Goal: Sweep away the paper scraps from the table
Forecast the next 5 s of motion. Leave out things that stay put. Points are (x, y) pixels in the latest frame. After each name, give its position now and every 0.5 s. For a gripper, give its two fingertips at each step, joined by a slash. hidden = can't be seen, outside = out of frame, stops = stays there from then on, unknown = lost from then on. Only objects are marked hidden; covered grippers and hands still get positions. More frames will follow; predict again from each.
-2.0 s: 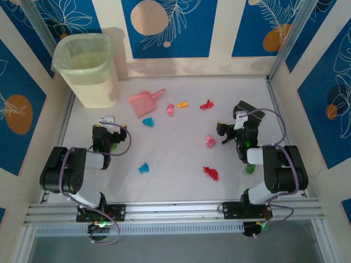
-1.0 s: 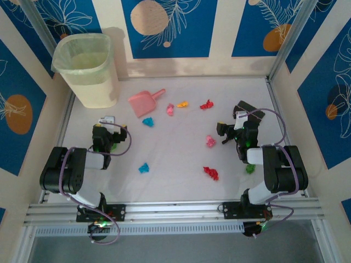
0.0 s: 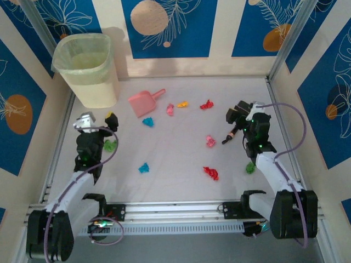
dark hand brush: (245, 119) (245, 119) (245, 119) (245, 119) (245, 119) (245, 118) (245, 115) (216, 107) (182, 114) (173, 124) (168, 130)
robot's left gripper: (91, 117)/(110, 112) (102, 130)/(116, 121) (126, 133)/(141, 131) (135, 145)/(151, 147) (134, 146)/(151, 147) (134, 145)/(150, 146) (135, 144)/(150, 143) (144, 134)/(154, 131) (159, 131)/(163, 124) (164, 133)/(168, 128) (164, 130)/(168, 126)
robot's right gripper: (233, 110)/(251, 114) (254, 123)/(263, 140) (241, 121)/(251, 134) (233, 127)/(244, 137) (233, 129)/(242, 136) (232, 130)/(239, 135) (235, 130)/(236, 131) (212, 124)/(214, 125) (185, 135)/(188, 135) (178, 145)/(181, 145) (176, 150)/(178, 149)

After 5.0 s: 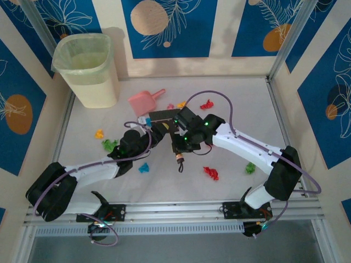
dark hand brush: (168, 130) (168, 128) (164, 115) (158, 118) (150, 123) (145, 126) (143, 127) (142, 127) (143, 127) (146, 125) (151, 122)
robot's left gripper: (164, 130)/(168, 126) (165, 128)/(166, 126) (161, 118)/(162, 116) (154, 119)/(155, 116) (144, 125)/(144, 122) (140, 128)/(140, 125) (138, 129)/(138, 126) (138, 130)/(137, 127) (138, 130)/(138, 127) (138, 130)/(138, 127) (131, 129)/(131, 112)
robot's right gripper: (176, 150)/(178, 149) (176, 149)/(179, 149) (185, 142)/(202, 143) (192, 137)/(208, 134) (171, 134)/(186, 130) (162, 135)/(172, 132) (158, 136)/(168, 133) (158, 137)/(167, 134) (159, 139)/(166, 137) (161, 139)/(166, 137) (166, 136)/(171, 134)

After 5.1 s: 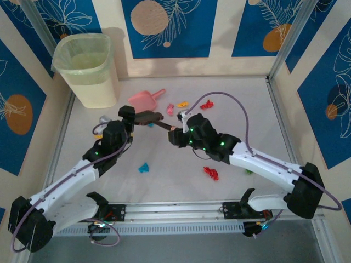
dark hand brush: (152, 121) (190, 104) (227, 112) (226, 111) (225, 110) (225, 110) (225, 111) (228, 111) stops
robot's left gripper: (130, 126)/(131, 108) (142, 95)/(153, 88) (161, 92)/(179, 90) (163, 84)/(179, 82) (156, 86)/(169, 82) (161, 89)/(173, 85) (166, 97)/(177, 93) (164, 99)/(175, 94) (162, 109)/(172, 98) (162, 113)/(169, 101) (164, 106)/(168, 97)
robot's right gripper: (170, 133)/(175, 131) (216, 122)/(221, 122) (231, 135)/(236, 137) (230, 135)/(236, 136) (230, 134)/(235, 135) (230, 134)/(235, 135) (230, 134)/(235, 136) stops

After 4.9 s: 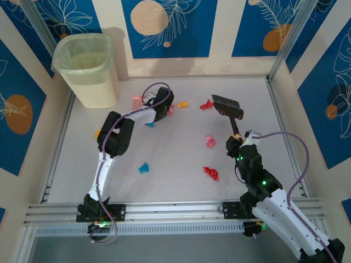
pink dustpan: (147, 108) (144, 104) (141, 94) (153, 92) (177, 97) (183, 138) (184, 150) (186, 151) (188, 151) stops
robot's left gripper: (164, 107)/(169, 97) (163, 103)/(165, 97) (161, 100)/(162, 98) (166, 97)/(167, 95) (189, 120)/(190, 118) (178, 164)/(179, 164) (178, 174)/(179, 173) (181, 174)/(186, 169) (170, 165)/(182, 162) (169, 166)/(185, 178) (172, 166)/(185, 174)

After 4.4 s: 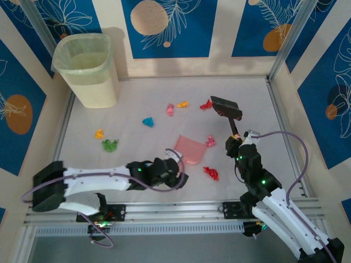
dark hand brush: (228, 114) (228, 114) (228, 114) (228, 114) (229, 118) (231, 125) (221, 129) (208, 133) (196, 137) (201, 130) (222, 113)
pink dustpan: (189, 152) (189, 152) (189, 152) (190, 151) (189, 150) (187, 149) (187, 149) (187, 149) (187, 149) (186, 142) (180, 130)
pink paper scrap: (211, 141) (211, 141) (211, 141) (211, 141) (211, 141) (211, 141) (205, 143) (198, 146) (191, 148) (186, 144) (181, 134)
robot's left gripper: (167, 165)/(184, 175) (173, 166)/(186, 176) (175, 168)/(185, 174) (179, 171)/(182, 173) (178, 164)/(182, 166) (170, 162)/(174, 165) (172, 163)/(175, 166) (175, 165)/(177, 168) (173, 164)/(176, 167) (171, 158)/(174, 161) (166, 150)/(170, 153)
robot's right gripper: (232, 136)/(237, 138) (232, 136)/(237, 138) (232, 136)/(237, 138) (232, 136)/(237, 138) (230, 138)/(236, 139) (230, 134)/(235, 136) (226, 139)/(231, 142) (214, 143)/(218, 147) (206, 145)/(209, 150) (210, 138)/(213, 143) (226, 137)/(231, 140)

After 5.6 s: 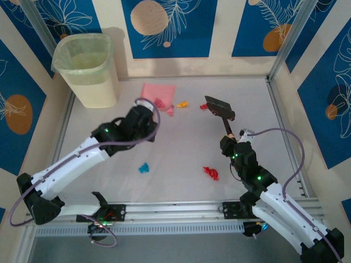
dark hand brush: (222, 113) (217, 111) (216, 112) (215, 112) (214, 112) (213, 112) (220, 115) (238, 121) (242, 125) (240, 116) (235, 104)
pink dustpan: (157, 99) (121, 55) (103, 35) (88, 28) (89, 34) (87, 29) (123, 22) (172, 99) (178, 130) (179, 143) (178, 143)
pink paper scrap: (159, 104) hidden (100, 44) hidden hidden hidden hidden hidden hidden hidden hidden
robot's left gripper: (149, 124)/(153, 125) (123, 81)/(127, 79) (112, 56)/(114, 52) (104, 46)/(104, 42) (104, 46)/(103, 43) (104, 43)/(102, 39) (132, 46)/(132, 43) (164, 122)/(167, 122) (169, 156)/(173, 158) (165, 158)/(168, 160) (165, 160)/(168, 162)
robot's right gripper: (225, 136)/(230, 138) (222, 135)/(227, 136) (222, 135)/(227, 136) (221, 135)/(226, 136) (220, 135)/(226, 136) (220, 134)/(225, 135) (224, 137)/(230, 138) (237, 140)/(241, 143) (241, 143)/(245, 146) (241, 130)/(246, 134) (228, 104)/(233, 106)

